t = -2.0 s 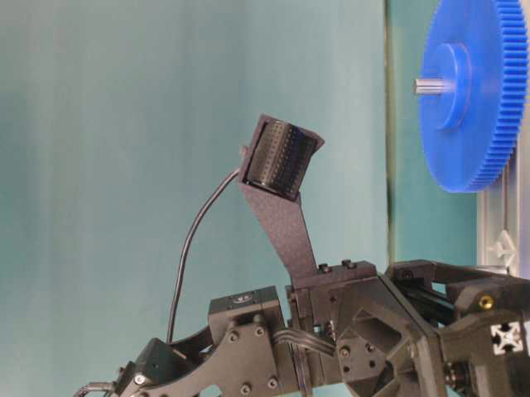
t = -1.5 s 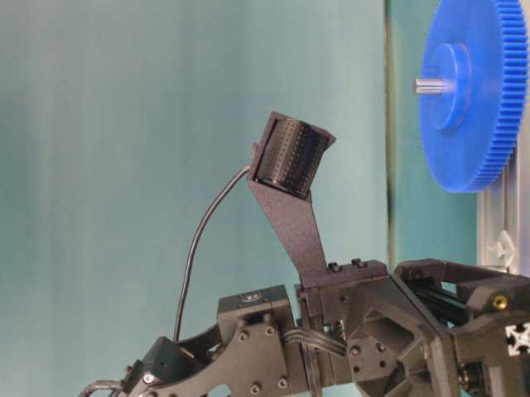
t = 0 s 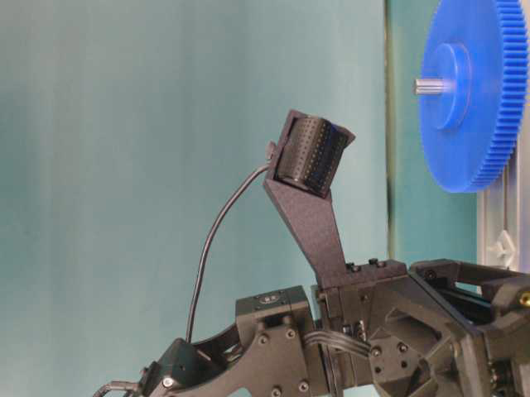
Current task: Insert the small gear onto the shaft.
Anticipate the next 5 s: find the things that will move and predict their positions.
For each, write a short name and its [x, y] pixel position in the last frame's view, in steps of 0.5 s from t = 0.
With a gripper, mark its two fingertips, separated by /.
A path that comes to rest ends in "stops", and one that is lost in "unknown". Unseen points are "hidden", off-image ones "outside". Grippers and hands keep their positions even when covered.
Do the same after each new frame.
small blue gear: hidden hidden hidden hidden [452, 278] [347, 265] [327, 263] [351, 270] [399, 275] [430, 276] [431, 277]
black robot gripper: outside outside outside outside [455, 289]/[438, 274] [335, 268]/[324, 260] [319, 266]/[310, 259] [344, 271]/[335, 266] [394, 276]/[383, 270] [427, 277]/[416, 272] [428, 278]/[418, 273]

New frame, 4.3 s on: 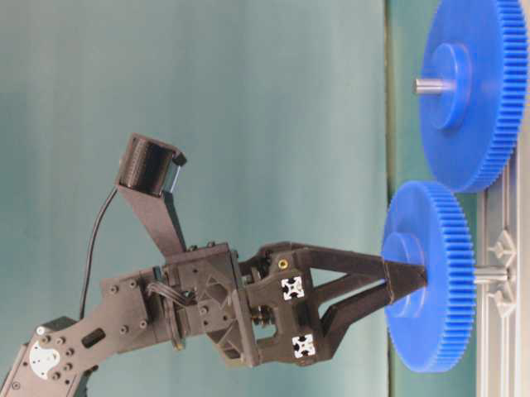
small blue gear: [430, 276] [430, 277] [432, 277] [439, 277] [469, 276] stops
black robot gripper: [426, 276]/[416, 271] [428, 278]/[417, 273] [430, 277]/[419, 272] [430, 281]/[420, 276] [427, 302]/[420, 297] [408, 284]/[404, 278] [332, 262]/[314, 251] [280, 260]/[267, 248] [264, 262]/[253, 250] stops

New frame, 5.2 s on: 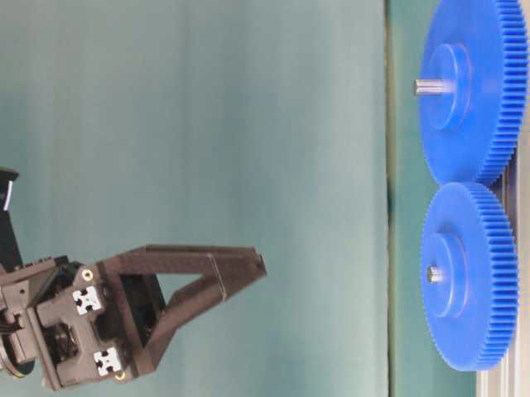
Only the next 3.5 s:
black robot gripper: [266, 266]/[254, 253] [268, 270]/[256, 256] [269, 273]/[258, 259] [273, 274]/[262, 260] [279, 274]/[267, 260] [288, 274]/[275, 260] [303, 278]/[288, 263] [306, 279]/[291, 265]

